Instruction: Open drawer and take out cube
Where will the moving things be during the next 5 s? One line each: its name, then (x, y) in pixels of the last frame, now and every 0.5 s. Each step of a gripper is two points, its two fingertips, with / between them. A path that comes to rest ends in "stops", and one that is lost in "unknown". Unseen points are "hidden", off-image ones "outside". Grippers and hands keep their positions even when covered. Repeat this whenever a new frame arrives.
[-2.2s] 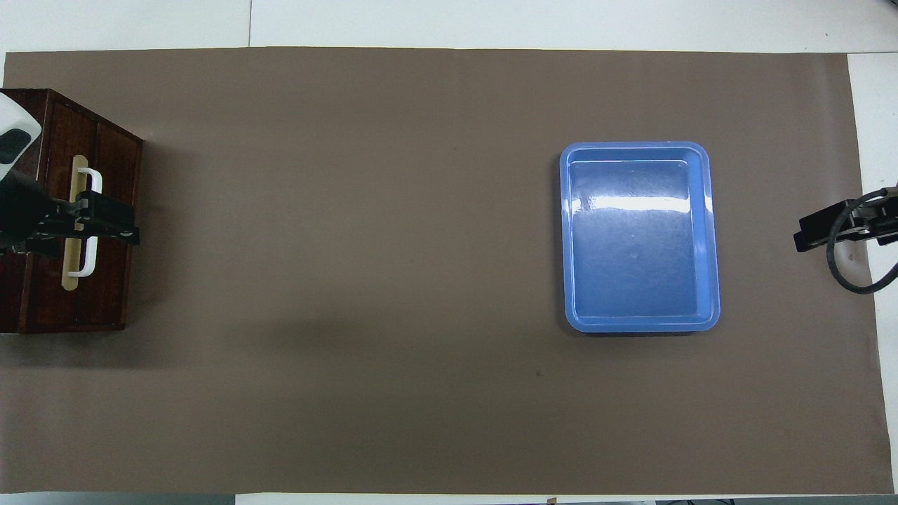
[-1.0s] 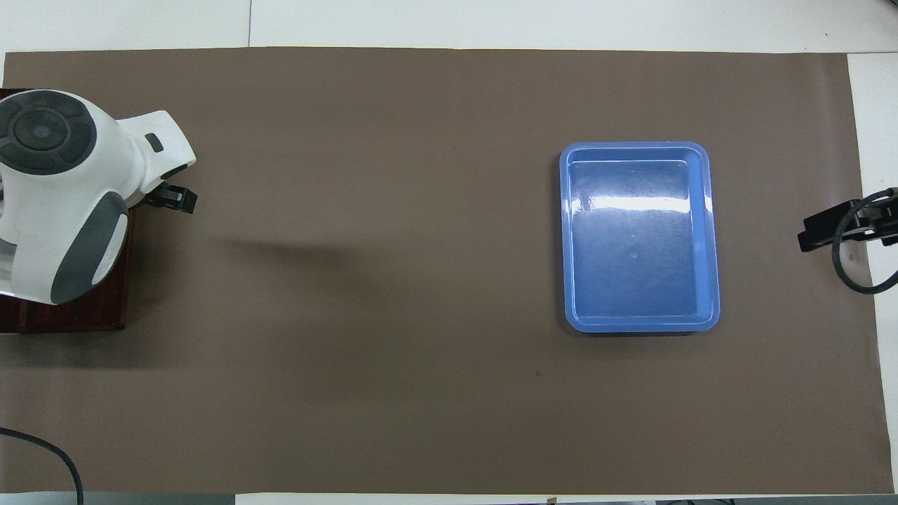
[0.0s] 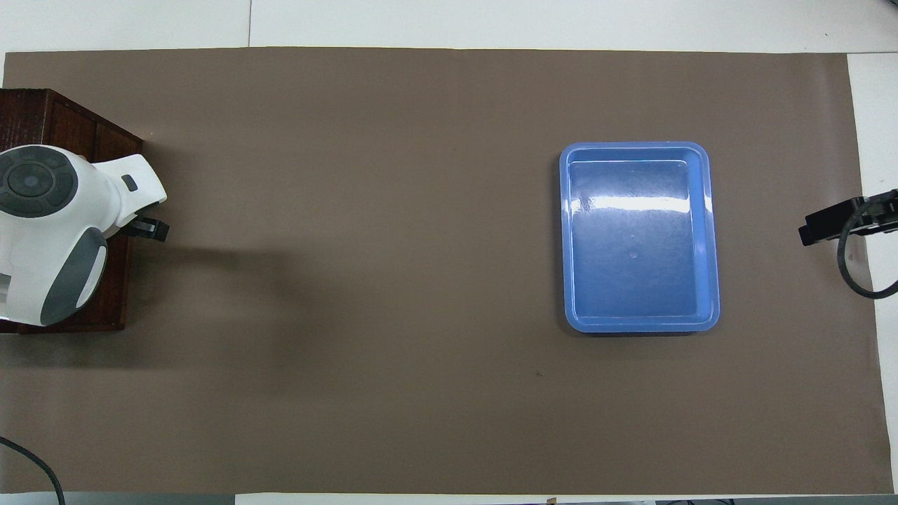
wooden drawer with white handle: (62, 215) (76, 215) (115, 215) stops
yellow cube: hidden hidden (136, 206) hidden (136, 206) (136, 206) (136, 206) (160, 182) (289, 184) (438, 236) (468, 256)
robot's left gripper: (148, 228)/(87, 212) (213, 223)/(154, 206) (280, 233)/(223, 220) (257, 182)/(193, 189) (116, 154)/(64, 191) (135, 171)/(102, 218) (139, 182)/(119, 214) (141, 143)/(125, 177) (332, 164)/(332, 202) (424, 229)/(432, 263) (451, 245)/(461, 278)
robot's right gripper: (883, 223)/(808, 235) (883, 223)/(808, 235) (884, 220)/(808, 232) (883, 221)/(807, 233) (882, 221)/(806, 233) (882, 221)/(806, 233) (858, 236)/(783, 232) (686, 282)/(631, 238) (559, 283)/(530, 227) (511, 292)/(492, 235) (488, 298)/(471, 244)

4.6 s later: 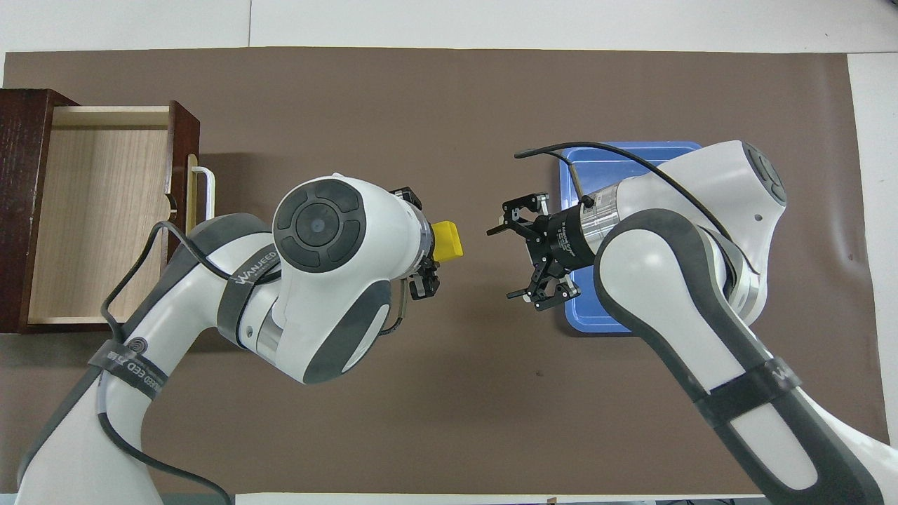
wooden drawer with white handle: (115, 215) (115, 215) (115, 215) (115, 215) (115, 215) (115, 215) (115, 215) (115, 215) (97, 215) (67, 215) (62, 215)
yellow cube: (443, 241) (471, 258) (470, 262) (467, 265) (466, 266) (464, 264) (477, 247) (555, 203) (630, 189) (642, 213) (638, 222)
robot's left gripper: (425, 232)/(433, 265) (452, 246)/(462, 279) (448, 250)/(458, 283) (447, 253)/(456, 286) (446, 252)/(455, 285) (443, 250)/(452, 283) (415, 229)/(428, 283) (270, 185)/(272, 243) (152, 168)/(148, 226) (64, 167)/(56, 225) (97, 162)/(84, 219)
robot's right gripper: (509, 292)/(491, 236) (488, 298)/(470, 244) (485, 292)/(468, 238) (482, 292)/(466, 237) (475, 292)/(460, 238) (467, 281)/(458, 249) (471, 270)/(462, 237) (546, 215)/(543, 181) (636, 208)/(635, 178) (639, 230)/(638, 202) (634, 240)/(632, 212)

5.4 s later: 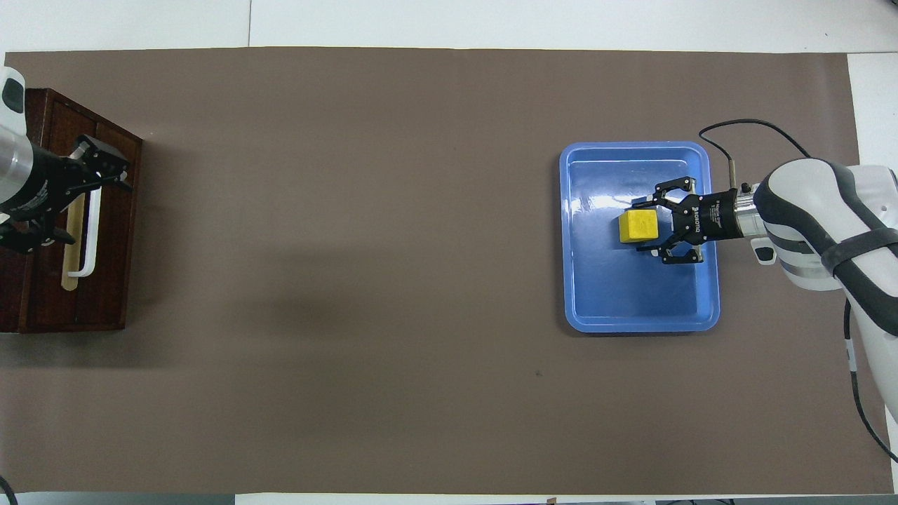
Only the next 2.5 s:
robot's left gripper: (125, 191)/(68, 236) (150, 228)/(82, 254) (150, 239)/(79, 259) (149, 244)/(77, 260) (139, 243)/(66, 258) (133, 242)/(58, 257)
robot's right gripper: (637, 246)/(633, 209) (653, 233)/(646, 183) (727, 216)/(697, 160) (816, 222)/(749, 199) (880, 219)/(800, 232) (867, 229)/(791, 240)

